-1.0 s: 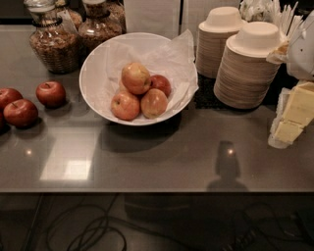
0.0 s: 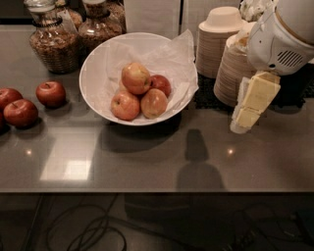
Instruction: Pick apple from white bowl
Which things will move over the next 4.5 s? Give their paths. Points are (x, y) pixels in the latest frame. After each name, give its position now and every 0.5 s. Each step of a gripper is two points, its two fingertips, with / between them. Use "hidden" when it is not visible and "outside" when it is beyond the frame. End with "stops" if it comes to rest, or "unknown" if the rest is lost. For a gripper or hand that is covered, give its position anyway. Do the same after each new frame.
robot gripper with yellow fingers: (238, 130)/(231, 48) (232, 129)/(228, 47) (196, 118)/(196, 41) (158, 108)/(161, 36) (141, 105)/(146, 38) (135, 107)/(141, 45) (132, 107)/(137, 51) (129, 101)/(134, 58) (127, 90)/(131, 65) (127, 90)/(131, 64)

